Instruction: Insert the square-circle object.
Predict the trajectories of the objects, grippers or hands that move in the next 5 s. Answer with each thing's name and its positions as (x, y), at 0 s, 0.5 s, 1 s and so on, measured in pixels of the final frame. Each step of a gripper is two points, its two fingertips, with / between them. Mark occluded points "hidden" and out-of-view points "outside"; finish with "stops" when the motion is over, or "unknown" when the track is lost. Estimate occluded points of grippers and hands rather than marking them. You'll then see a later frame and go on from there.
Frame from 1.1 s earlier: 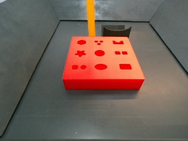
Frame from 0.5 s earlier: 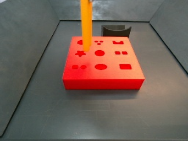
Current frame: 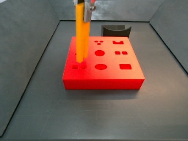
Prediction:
orange square-circle peg: (83, 31) (84, 32) (85, 32) (86, 32) (84, 31) (79, 26) (79, 25) (86, 31) (81, 36) (75, 36) (76, 37)
gripper: (90, 21)/(77, 17) (89, 21)/(80, 16) (87, 21)/(82, 16) (85, 18)/(86, 14) (81, 20)/(85, 15) (74, 14)/(79, 8) (75, 14)/(79, 8) (85, 22)/(88, 16) (79, 29)/(80, 22) (72, 28)/(73, 21) (75, 28)/(75, 22)

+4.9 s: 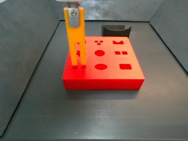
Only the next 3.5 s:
orange square-circle peg: (76, 36) (74, 41) (78, 41) (78, 41) (77, 42) (76, 47) (74, 55) (74, 60)
red block with shaped holes: (102, 60) (102, 60) (102, 60) (102, 60) (102, 60) (100, 61) (98, 61) (97, 62)
gripper: (74, 28)/(75, 21) (72, 33)/(72, 26) (75, 32)/(77, 25) (75, 33)/(77, 26) (75, 34)/(76, 27) (73, 40)/(75, 32) (71, 51)/(73, 42) (72, 55)/(74, 47)

